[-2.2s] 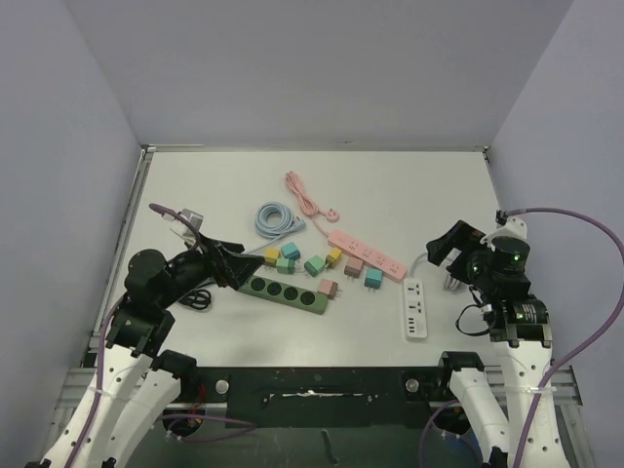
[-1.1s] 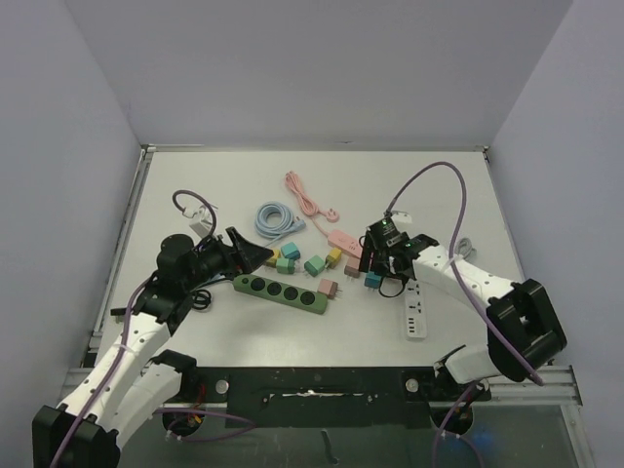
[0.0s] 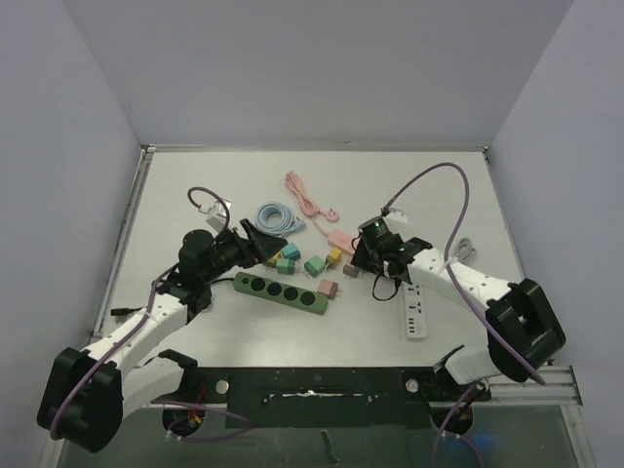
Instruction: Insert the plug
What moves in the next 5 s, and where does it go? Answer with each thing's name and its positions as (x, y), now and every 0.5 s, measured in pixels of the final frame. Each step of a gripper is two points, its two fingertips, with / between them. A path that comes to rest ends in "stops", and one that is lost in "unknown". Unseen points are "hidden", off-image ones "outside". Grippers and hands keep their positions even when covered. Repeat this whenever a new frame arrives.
teal plug adapter: hidden (330, 238) (328, 236) (322, 233) (316, 231) (319, 233) (317, 233) (338, 224) (363, 226) (363, 239) (359, 241)
robot's left gripper: (272, 245)/(286, 241) (309, 244)/(326, 247) (320, 236)/(336, 243) (327, 238)/(330, 239) (313, 230)/(315, 231) (319, 234)/(319, 235) (315, 232)/(315, 232) (285, 226)/(296, 226) (233, 239)/(253, 236) stops
robot's right gripper: (356, 261)/(368, 265) (331, 235)/(339, 243) (323, 236)/(330, 244) (319, 232)/(335, 248) (337, 234)/(352, 230) (324, 238)/(328, 235) (316, 231)/(316, 229) (325, 229)/(329, 225) (369, 224)/(375, 222) (361, 238)/(364, 235) (356, 238)/(360, 234)

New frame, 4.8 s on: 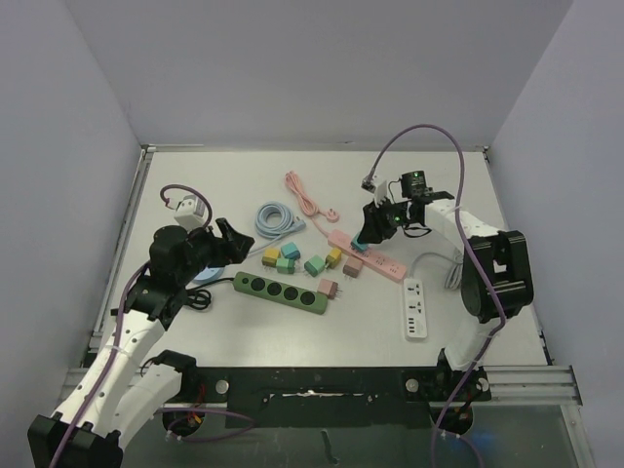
teal plug adapter: (360, 243) (358, 239) (355, 241) (352, 244) hidden hidden hidden hidden hidden hidden (351, 230)
robot's left gripper: (231, 240)/(252, 239) (231, 240)/(252, 239) (231, 240)/(252, 239) (231, 241)/(252, 240) (232, 241)/(252, 240) (231, 241)/(252, 240) (232, 241)/(252, 240) (231, 241)/(252, 240) (232, 241)/(253, 240) (239, 243)/(259, 242) (272, 254)/(291, 254)
robot's right gripper: (357, 240)/(361, 236) (356, 236)/(360, 232) (351, 239)/(354, 234) (348, 242)/(352, 236) (349, 249)/(358, 240) (350, 248)/(357, 241) (352, 248)/(356, 243) (353, 252)/(357, 247) (351, 249)/(356, 244) (348, 235)/(354, 231) (354, 217)/(375, 213)

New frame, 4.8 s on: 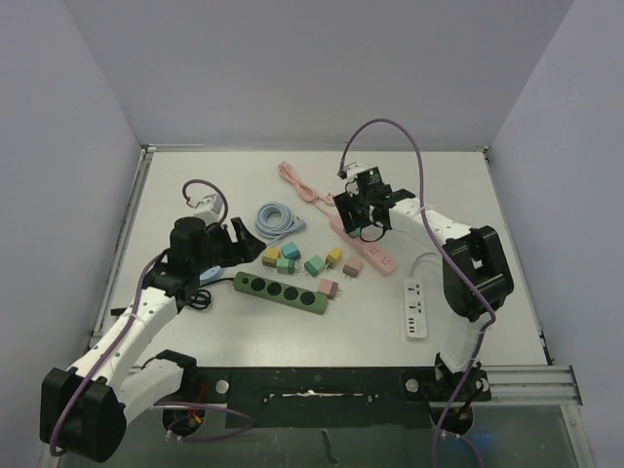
yellow plug adapter: (333, 257) (333, 257) (333, 257) (337, 256) (345, 255) (346, 264) (343, 268) (341, 266) (346, 250) (359, 236) (370, 239)
robot's left gripper: (245, 247)/(265, 245) (304, 244)/(322, 246) (329, 254)/(343, 258) (333, 255)/(340, 257) (343, 249)/(346, 252) (346, 264)/(346, 269) (343, 269)/(342, 275) (342, 268)/(341, 273) (340, 260)/(339, 275) (249, 214)/(270, 218) (206, 225)/(232, 227)
robot's right gripper: (344, 225)/(361, 217) (373, 237)/(392, 239) (379, 250)/(397, 256) (376, 254)/(393, 258) (355, 261)/(368, 252) (345, 273)/(349, 260) (341, 281)/(340, 274) (337, 283)/(336, 272) (334, 275)/(334, 267) (369, 240)/(375, 236) (369, 250)/(375, 247)

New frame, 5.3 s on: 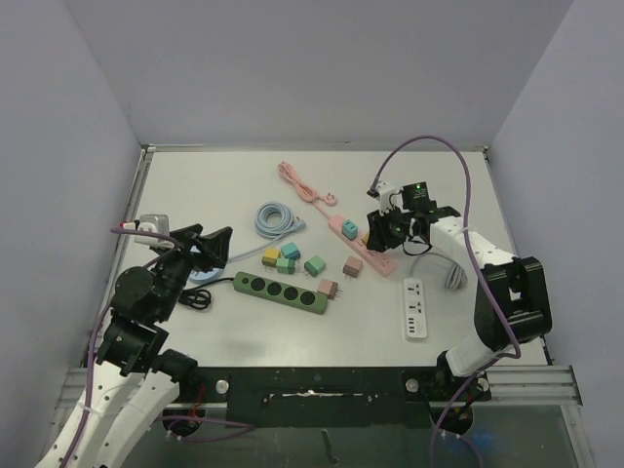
robot's left gripper: (204, 225)/(229, 227) (202, 226)/(227, 227) (204, 226)/(228, 227) (204, 226)/(229, 227) (205, 226)/(230, 227) (207, 226)/(231, 227) (207, 226)/(232, 227) (211, 227)/(235, 228) (254, 237)/(275, 238) (335, 248)/(357, 253) (340, 265)/(360, 270)
robot's right gripper: (368, 246)/(373, 243) (364, 244)/(369, 240) (360, 243)/(365, 239) (358, 245)/(364, 241) (357, 246)/(365, 241) (353, 237)/(364, 230) (356, 240)/(362, 236) (355, 241)/(361, 237) (360, 239)/(380, 236) (396, 265)/(413, 274) (400, 264)/(416, 275)

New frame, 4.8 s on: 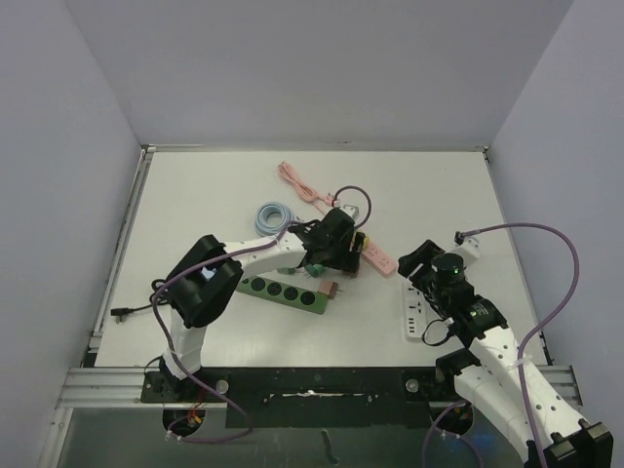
pink plug adapter: (353, 267) hidden hidden (356, 266) (361, 273) (360, 275) (363, 267) (371, 249) hidden hidden hidden
robot's left gripper: (338, 262)/(358, 267) (343, 264)/(360, 269) (343, 266)/(353, 270) (353, 263)/(359, 274) (363, 267)/(364, 281) (361, 269)/(362, 283) (352, 251)/(360, 275) (281, 226)/(305, 235) (247, 231)/(272, 237) stops
robot's right gripper: (401, 260)/(417, 271) (399, 266)/(415, 278) (390, 269)/(408, 277) (365, 263)/(381, 263) (365, 271)/(378, 272) (356, 271)/(363, 273) (357, 271)/(362, 271) (368, 245)/(374, 243) (374, 247)/(379, 244) (370, 250)/(375, 246) (370, 251)/(374, 246)

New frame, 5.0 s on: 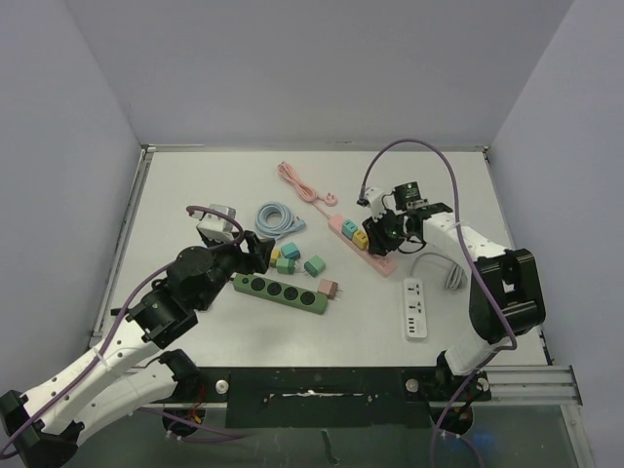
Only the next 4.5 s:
robot's left gripper: (247, 233)/(272, 239) (248, 234)/(273, 239) (248, 234)/(273, 239) (248, 234)/(274, 239) (249, 234)/(274, 240) (249, 234)/(274, 240) (270, 245)/(294, 252) (318, 271)/(339, 277) (320, 284)/(341, 289) (325, 286)/(338, 290)
robot's right gripper: (370, 251)/(374, 246) (368, 251)/(373, 247) (367, 251)/(372, 247) (366, 243)/(378, 235) (369, 255)/(376, 250) (369, 257)/(375, 253) (367, 255)/(382, 249) (382, 262)/(401, 263) (387, 265)/(407, 269) (381, 266)/(399, 270)

